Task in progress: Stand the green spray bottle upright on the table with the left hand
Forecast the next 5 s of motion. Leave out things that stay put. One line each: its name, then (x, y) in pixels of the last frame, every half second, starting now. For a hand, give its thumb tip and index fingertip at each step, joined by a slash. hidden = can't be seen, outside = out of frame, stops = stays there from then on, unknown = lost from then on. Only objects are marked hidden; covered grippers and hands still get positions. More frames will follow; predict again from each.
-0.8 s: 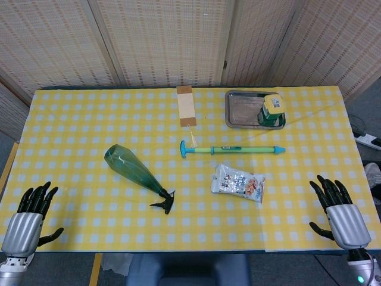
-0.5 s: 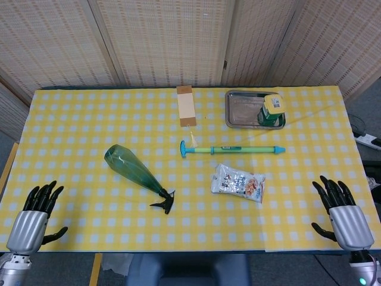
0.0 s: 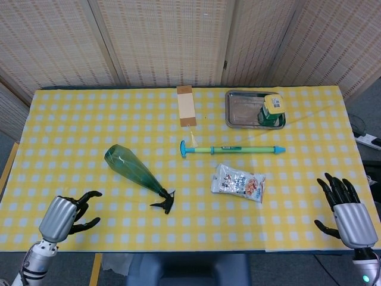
green spray bottle: (136, 173) (136, 173) (136, 173) (136, 173) (135, 172) (134, 170) (132, 166) (130, 162) (134, 155) (106, 157) (91, 161)
left robot hand: (99, 219)/(101, 194) (130, 208)/(137, 183) (153, 201)/(163, 178) (163, 198)/(174, 179) (162, 197)/(171, 180) (158, 194)/(166, 180) (160, 193)/(161, 176) (156, 185)/(154, 167) (133, 166)/(135, 148) (97, 165)/(96, 144) (80, 163)/(76, 143)
right robot hand: (315, 221)/(317, 179) (330, 227)/(348, 186) (331, 233)/(350, 192) (329, 236)/(344, 194) (331, 236)/(347, 193) (333, 235)/(349, 192) (331, 235)/(346, 192) (328, 236)/(341, 193) (324, 235)/(336, 193) (321, 234)/(330, 191) (319, 232)/(327, 190)

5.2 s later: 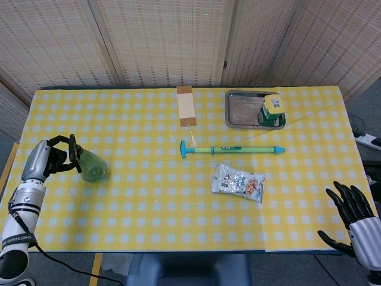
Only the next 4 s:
green spray bottle: (89, 163) (86, 163) (87, 164) (84, 167) (82, 167) stops
left robot hand: (77, 163)/(73, 143) (75, 161)/(71, 142) (75, 163)/(71, 143) (74, 159)/(71, 141) (74, 163)/(69, 144) (76, 169)/(68, 144) (68, 174)/(57, 149) (36, 187)/(22, 161) (55, 243)/(49, 204)
right robot hand: (318, 231)/(326, 189) (317, 231)/(325, 189) (317, 231)/(324, 189) (317, 230)/(324, 188) (317, 230)/(324, 188) (317, 229)/(324, 188) (316, 229)/(323, 187) (314, 229)/(320, 188) (308, 232)/(310, 192)

